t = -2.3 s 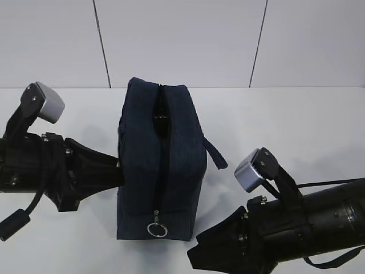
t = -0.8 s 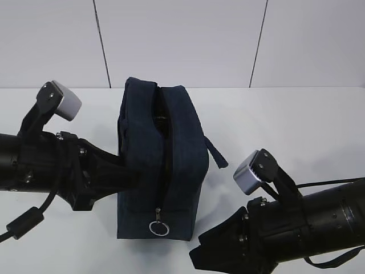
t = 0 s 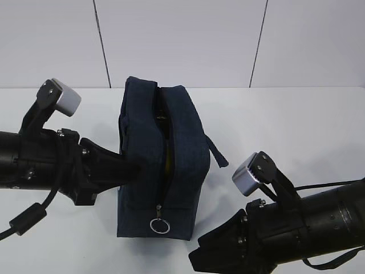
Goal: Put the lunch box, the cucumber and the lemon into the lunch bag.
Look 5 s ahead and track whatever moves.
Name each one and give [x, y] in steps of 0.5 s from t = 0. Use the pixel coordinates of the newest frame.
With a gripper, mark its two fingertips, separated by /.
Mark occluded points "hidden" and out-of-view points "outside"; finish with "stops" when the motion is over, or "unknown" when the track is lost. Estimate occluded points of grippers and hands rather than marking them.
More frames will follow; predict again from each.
navy blue lunch bag: [161, 160] [166, 158] [167, 158] [169, 158] [170, 159] [170, 159] stops
robot's left gripper: [135, 166]/[141, 173] [140, 169]/[141, 170] [143, 170]/[143, 170] [145, 170]/[145, 170] stops
robot's right gripper: [191, 267]/[199, 252] [188, 265]/[195, 251] [183, 261]/[188, 243] [188, 258]/[193, 239] [174, 250]/[179, 232] [180, 248]/[185, 231] [174, 231]/[179, 215] [166, 232]/[171, 216] [170, 236]/[175, 219] [159, 249]/[164, 232] [152, 244]/[157, 228]

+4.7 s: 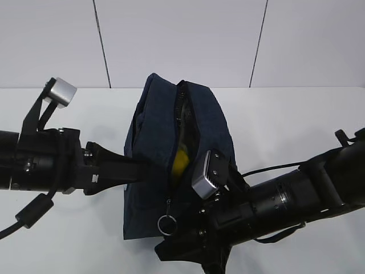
robot's right gripper: [158, 257]/[162, 241] [150, 240]/[155, 224] [150, 240]/[155, 224] [150, 240]/[155, 225] [148, 234]/[153, 221] [148, 232]/[153, 222] [151, 231]/[156, 221] [151, 228]/[154, 224] [153, 226]/[153, 226] [156, 237]/[156, 237] [172, 230]/[172, 230]

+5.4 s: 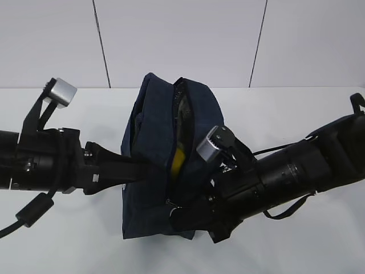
robot's right gripper: [173, 225]/[173, 225] [176, 226]/[176, 225] [180, 233]/[180, 233] [180, 224]/[180, 223] [177, 216]/[177, 216] [174, 205]/[174, 205] [167, 176]/[167, 176] [167, 168]/[167, 168] [168, 150]/[168, 149] [169, 135]/[169, 134] [170, 117]/[170, 116]

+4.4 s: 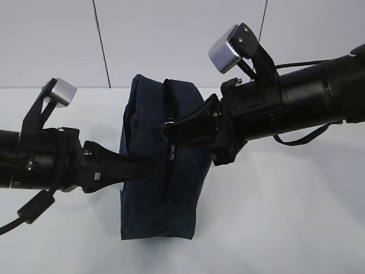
navy blue lunch bag: [163, 158] [163, 157] [162, 157] [161, 159] [160, 160] [160, 161] [159, 162] [158, 163] [158, 161] [146, 159] [122, 152]
robot's left gripper: [144, 169]/[144, 169] [144, 168]/[144, 168] [143, 168]/[144, 168] [141, 171]/[141, 171] [139, 172]/[139, 172] [142, 184]/[142, 184] [142, 185]/[142, 185] [142, 187]/[142, 187] [139, 185]/[139, 185] [99, 158]/[99, 158] [57, 135]/[58, 135]
robot's right gripper: [167, 136]/[167, 136] [170, 121]/[170, 121] [170, 117]/[171, 116] [168, 126]/[168, 126] [171, 122]/[172, 122] [167, 106]/[167, 106] [159, 87]/[159, 86] [154, 69]/[154, 69] [176, 72]/[176, 72] [187, 85]/[187, 85] [182, 98]/[182, 97]

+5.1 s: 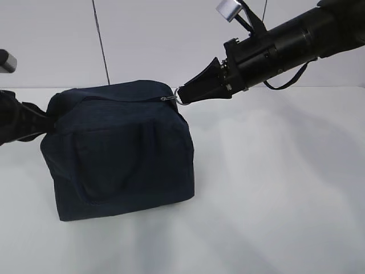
navy blue lunch bag: [119, 149] [117, 141] [119, 142] [118, 142] [117, 141] [116, 140] [120, 141] stops
robot's left gripper: [57, 123]/[57, 123] [58, 117]/[64, 119] [43, 117]/[56, 126] [31, 77]/[44, 93] [81, 85]/[91, 104] [89, 96]/[91, 98] [81, 85]/[81, 85] [79, 85]/[79, 85] [92, 91]/[102, 114] [102, 103]/[110, 130] [118, 122]/[122, 144]
robot's right gripper: [181, 98]/[182, 97] [176, 97]/[176, 97] [173, 90]/[173, 91] [171, 88]/[172, 88] [169, 82]/[169, 83] [169, 82]/[169, 82] [180, 91]/[180, 91] stops

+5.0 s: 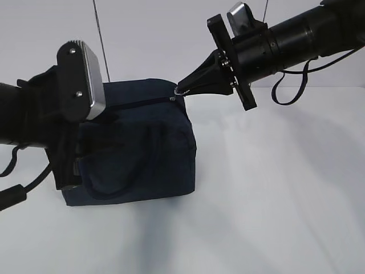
navy blue lunch bag: [121, 142] [121, 140] [122, 139] [121, 138] [122, 137] [123, 139] [124, 140] [125, 142] [125, 142] [123, 140] [99, 128]
robot's left gripper: [118, 122]/[122, 144] [114, 119]/[115, 124] [114, 121]/[114, 121] [112, 117]/[112, 117] [105, 112]/[105, 112] [104, 112]/[104, 112] [104, 113]/[104, 113] [104, 113]/[104, 113] [104, 113]/[104, 113] [103, 112]/[103, 112] [83, 101]/[83, 102]
robot's right gripper: [179, 91]/[179, 91] [178, 89]/[179, 89] [174, 82]/[175, 83] [178, 89]/[178, 89] [191, 100]/[191, 101] [204, 124]/[205, 124] [205, 141]/[206, 141] [205, 149]/[205, 149] [205, 150]/[205, 150] [198, 145]/[203, 147] [209, 156]/[218, 153]

